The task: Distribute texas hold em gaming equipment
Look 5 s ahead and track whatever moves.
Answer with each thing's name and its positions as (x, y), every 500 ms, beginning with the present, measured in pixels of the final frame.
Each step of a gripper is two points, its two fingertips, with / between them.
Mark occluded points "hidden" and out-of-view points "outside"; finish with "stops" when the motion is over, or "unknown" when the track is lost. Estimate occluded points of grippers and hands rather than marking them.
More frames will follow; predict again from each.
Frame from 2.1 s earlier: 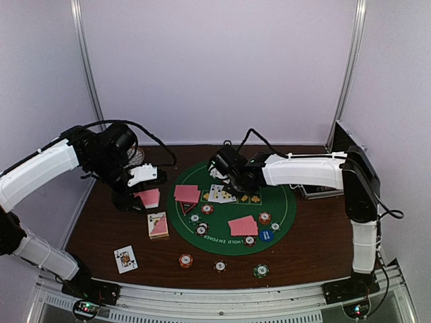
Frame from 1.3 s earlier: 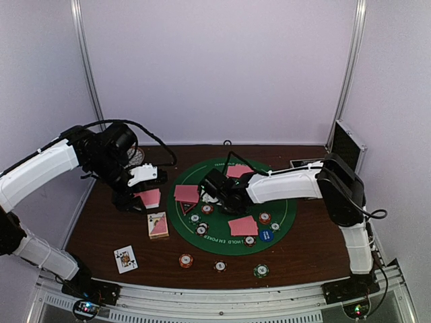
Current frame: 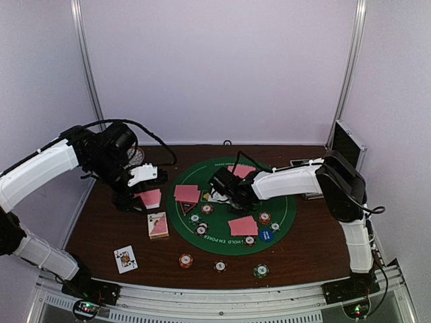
robot's right gripper: (239, 205)/(243, 188) (227, 187)/(243, 166) (223, 170)/(247, 164) (195, 187)/(217, 195) (167, 184)/(183, 201) (157, 191)/(172, 208) (156, 190)/(171, 208) (145, 192)/(159, 210) (147, 193)/(157, 209) (157, 192)/(166, 205) (161, 193)/(163, 197)

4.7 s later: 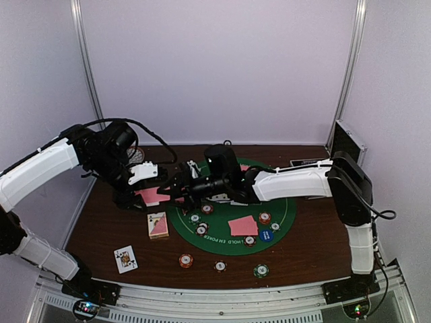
red-backed playing card: (155, 195) (156, 193) (168, 190) (195, 182) (229, 187) (263, 192) stops
robot's right gripper: (158, 192)/(165, 202) (162, 191)/(162, 191) (173, 187)/(173, 187) (200, 177)/(200, 177) (257, 175)/(257, 175) (268, 189)/(268, 189) (265, 186)/(265, 186) (265, 188)/(265, 188) (264, 186)/(273, 193) (241, 164)/(256, 174) (194, 180)/(208, 191)

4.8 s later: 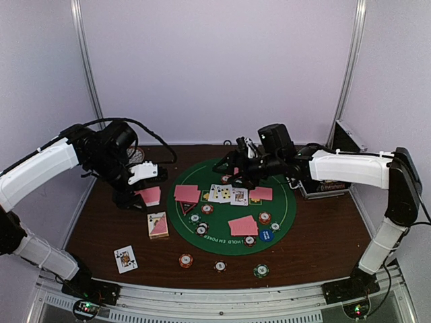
red-backed playing card: (147, 194) (149, 194) (151, 193) (151, 192) (151, 192) (155, 193) (159, 193) (191, 191) (225, 189) (258, 187) (257, 196)
robot's right gripper: (213, 170)/(227, 181) (179, 189)/(192, 199) (161, 191)/(171, 202) (152, 192)/(163, 203) (150, 191)/(158, 203) (158, 191)/(164, 201) (164, 192)/(167, 195) (172, 192)/(172, 192) (203, 184)/(203, 184) (262, 183)/(262, 183) (259, 189)/(259, 189)

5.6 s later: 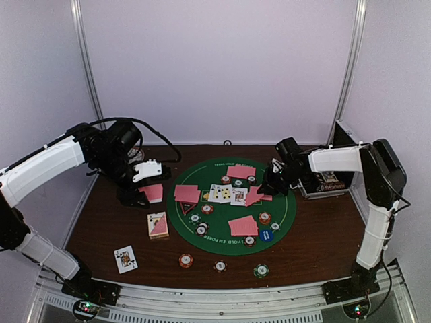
deck of red-backed cards: (150, 194) (150, 194) (150, 196) (141, 201) (128, 211) (127, 223) (131, 229) (134, 235) stops
robot's left gripper: (147, 190)/(148, 206) (147, 189)/(148, 206) (147, 190)/(148, 206) (141, 194)/(143, 210) (123, 205)/(127, 219) (124, 220)/(126, 233) (129, 224)/(132, 244) (130, 206)/(135, 227) (124, 194)/(136, 210) (123, 184)/(140, 193) (119, 181)/(137, 189)
robot's right gripper: (259, 192)/(259, 192) (263, 196)/(267, 198) (262, 192)/(280, 199) (257, 178)/(280, 185) (266, 177)/(290, 183) (269, 181)/(293, 187) (272, 182)/(296, 188) (276, 181)/(301, 186) (304, 163)/(330, 167) (322, 179)/(347, 181) (330, 182)/(354, 183)

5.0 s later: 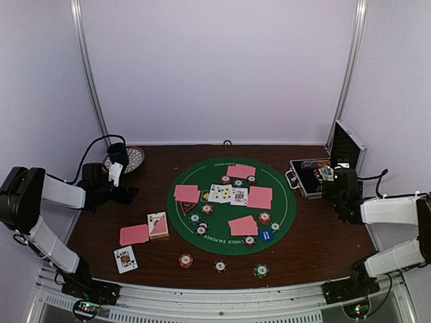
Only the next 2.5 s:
robot's left gripper: (120, 181)/(138, 189) (110, 188)/(130, 193) (109, 184)/(129, 188) stops
robot's right gripper: (329, 183)/(353, 184) (332, 172)/(355, 176) (322, 176)/(344, 176) (322, 175)/(344, 176) (321, 175)/(343, 176) (318, 176)/(340, 175)

